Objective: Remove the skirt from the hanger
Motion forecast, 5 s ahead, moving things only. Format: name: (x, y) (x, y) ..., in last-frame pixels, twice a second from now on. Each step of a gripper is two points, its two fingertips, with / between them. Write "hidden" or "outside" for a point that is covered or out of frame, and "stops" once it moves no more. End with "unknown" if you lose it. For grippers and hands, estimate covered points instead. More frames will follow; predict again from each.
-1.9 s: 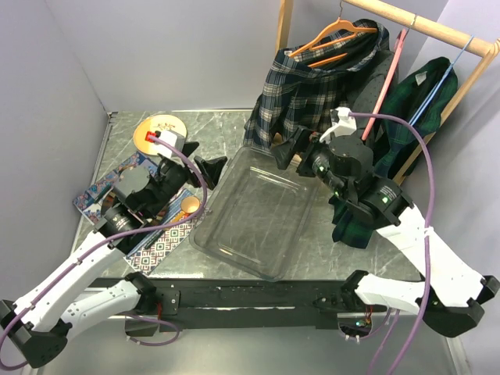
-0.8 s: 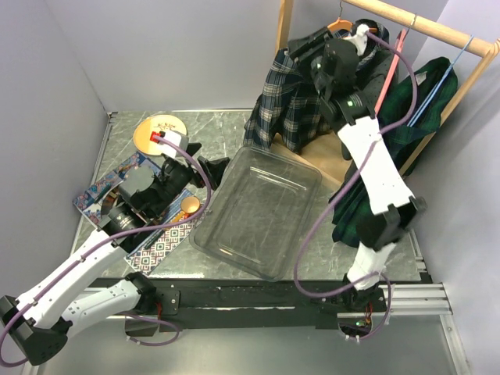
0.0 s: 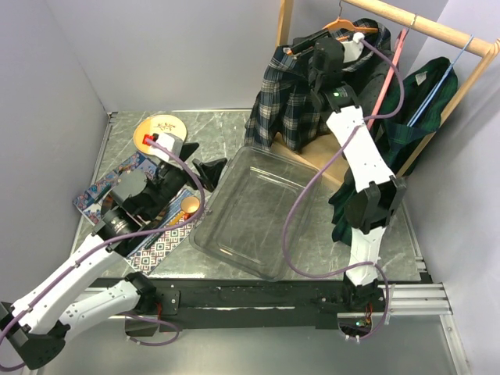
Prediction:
navy plaid skirt: (306, 87) (306, 86) (306, 81) (310, 79) (304, 86) (292, 116) (285, 136) (271, 149) (253, 157) (249, 151) (231, 176)
orange hanger: (331, 41) (331, 41) (330, 35) (326, 30) (321, 34) (318, 54) (319, 72) (307, 87) (298, 97) (312, 92) (310, 140)
robot's left gripper: (198, 144)/(225, 157) (197, 144)/(224, 158) (198, 144)/(225, 158) (198, 144)/(225, 158) (202, 142)/(228, 159) (227, 123)/(250, 144) (264, 164)/(267, 167) (231, 170)/(231, 170) (217, 170)/(217, 170) (207, 168)/(207, 168) (205, 154)/(205, 154)
robot's right gripper: (295, 39)/(304, 56) (297, 33)/(303, 45) (300, 41)/(300, 41) (300, 32)/(301, 33) (296, 37)/(297, 39) (289, 66)/(289, 68) (293, 86)/(293, 88) (289, 90)/(289, 92) (292, 90)/(291, 93) (324, 81)/(321, 84) (316, 146)/(313, 148)

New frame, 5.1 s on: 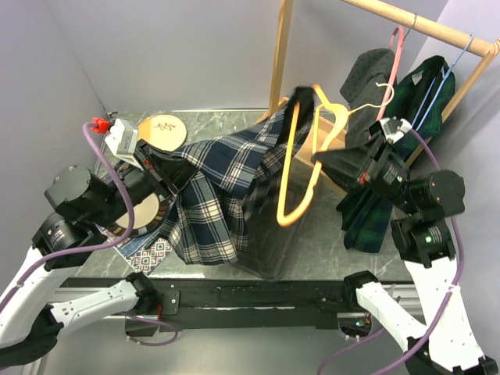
navy plaid skirt: (228, 181) (220, 206) (247, 192) (250, 208) (248, 208) (249, 208) (250, 214) (251, 214) (251, 216) (250, 215) (250, 219)
orange hanger: (309, 149) (316, 134) (389, 108) (397, 113) (382, 114) (384, 114) (387, 117) (393, 120) (394, 121) (391, 119) (385, 114)
robot's left gripper: (205, 155)/(205, 155) (225, 151)/(225, 151) (256, 131)/(256, 131) (240, 196)/(255, 195) (218, 157)/(245, 160) (232, 183)/(249, 187) (253, 191)/(253, 191) (253, 189)/(253, 189) (239, 211)/(239, 211) (248, 149)/(268, 153) (270, 222)/(281, 224)
robot's right gripper: (315, 151)/(312, 154) (315, 154)/(314, 155) (366, 144)/(364, 144) (362, 143)/(362, 143) (348, 141)/(348, 141) (348, 139)/(349, 140) (352, 139)/(352, 140) (357, 141)/(357, 142) (357, 145)/(357, 146) (352, 147)/(353, 148) (347, 145)/(348, 145)

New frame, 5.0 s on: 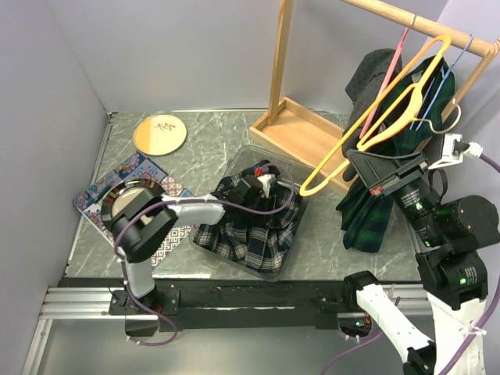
orange hanger: (386, 115) (368, 95) (319, 90) (314, 86) (322, 92) (313, 94) (310, 93) (302, 70) (310, 45) (319, 45) (317, 45)
robot's left gripper: (270, 222)/(281, 224) (258, 165)/(281, 171) (207, 151)/(234, 165) (255, 123)/(275, 144) (273, 136)/(273, 136) (264, 123)/(285, 144) (282, 126)/(282, 126) (275, 103)/(275, 103) (284, 70)/(284, 70) (291, 71)/(291, 71) (289, 68)/(292, 70)
robot's right gripper: (347, 145)/(348, 145) (332, 122)/(333, 123) (295, 103)/(297, 105) (294, 93)/(294, 96) (299, 95)/(299, 98) (296, 101)/(297, 103) (293, 101)/(294, 109) (321, 113)/(320, 123) (359, 153)/(353, 152) (350, 158)/(347, 160) (340, 159)/(341, 165)

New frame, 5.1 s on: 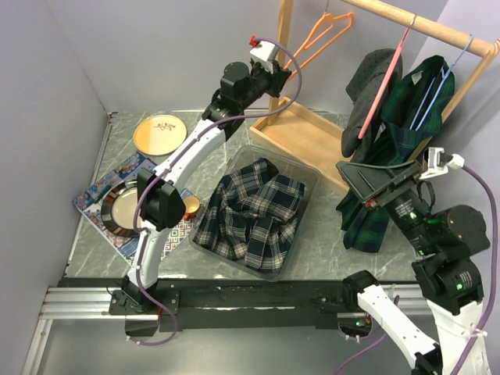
gray dotted skirt: (367, 107) (367, 107) (367, 107) (367, 107) (366, 113) (367, 119) (374, 124) (375, 114) (375, 114) (364, 112) (352, 133)
pink hanger: (386, 80) (386, 80) (386, 80) (386, 80) (383, 77) (388, 78) (394, 75) (393, 66) (391, 67) (379, 71) (376, 90)
robot's left gripper: (289, 71)/(292, 72) (264, 92)/(286, 105) (214, 107)/(241, 125) (191, 135)/(220, 148) (186, 132)/(216, 145) (187, 133)/(216, 145) (188, 133)/(217, 146) (188, 133)/(217, 146) (189, 133)/(218, 146) (197, 136)/(224, 151) (239, 132)/(262, 158)
robot's right gripper: (337, 157)/(338, 164) (343, 121)/(353, 134) (354, 82)/(379, 101) (361, 92)/(381, 105) (365, 96)/(367, 97) (377, 85)/(380, 86) (384, 75)/(387, 76) (382, 68)/(386, 69) (376, 72)/(379, 73) (368, 75)/(371, 76) (370, 103)/(373, 104)

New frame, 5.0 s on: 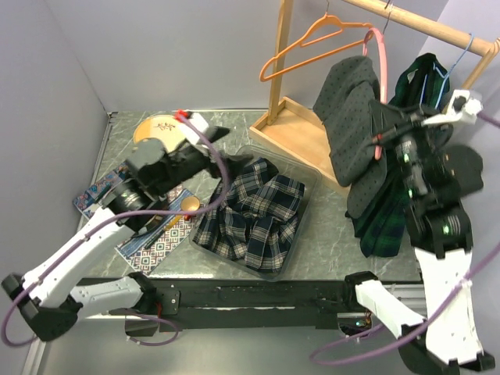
gray dotted skirt: (353, 131) (332, 166) (338, 170) (331, 164) (309, 152) (295, 152) (295, 160) (229, 166) (148, 171) (193, 194) (267, 224)
pink hanger: (377, 88) (351, 125) (358, 130) (360, 130) (354, 127) (354, 127) (358, 132) (360, 143) (362, 154) (360, 150) (358, 149)
robot's left gripper: (232, 131)/(255, 155) (308, 160)/(326, 191) (343, 183)/(357, 209) (338, 193)/(338, 193) (267, 156)/(267, 156) (210, 110)/(210, 110) (217, 131)/(217, 131) (232, 143)/(232, 143) (99, 100)/(99, 100) (216, 116)/(216, 116) (261, 171)/(261, 171)
robot's right gripper: (372, 99)/(375, 100) (353, 134)/(354, 135) (363, 141)/(364, 142) (359, 144)/(360, 145) (360, 142)/(361, 143) (359, 142)/(360, 143) (360, 143)/(362, 144) (350, 152)/(352, 153) (356, 160)/(358, 161) stops

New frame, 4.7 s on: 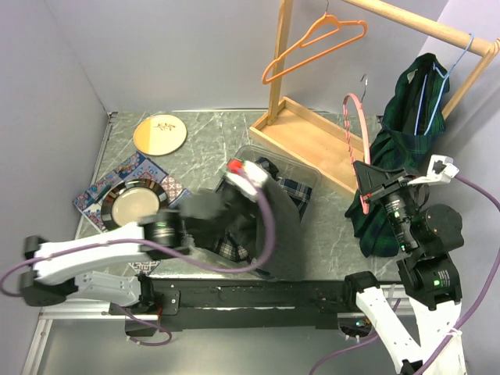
gray dotted skirt: (271, 223) (263, 225) (259, 225) (259, 229) (261, 230) (263, 228) (262, 226) (260, 223) stops
pink hanger: (359, 148) (357, 149) (356, 149) (352, 137) (355, 109) (367, 78) (365, 69) (362, 70) (360, 67) stops
robot's left gripper: (264, 178)/(264, 178) (238, 154)/(238, 154) (240, 182)/(260, 188) (244, 169)/(257, 176) (255, 208)/(267, 213) (261, 174)/(282, 186) (250, 174)/(270, 192) (199, 162)/(227, 178) (185, 160)/(215, 174) stops
robot's right gripper: (356, 158)/(358, 159) (355, 162)/(357, 162) (355, 162)/(357, 162) (349, 152)/(351, 153) (357, 106)/(358, 107) (359, 79)/(361, 81) (361, 64)/(362, 66) (348, 67)/(358, 77) (384, 89)/(398, 101) (439, 107)/(457, 123) (434, 104)/(447, 116)

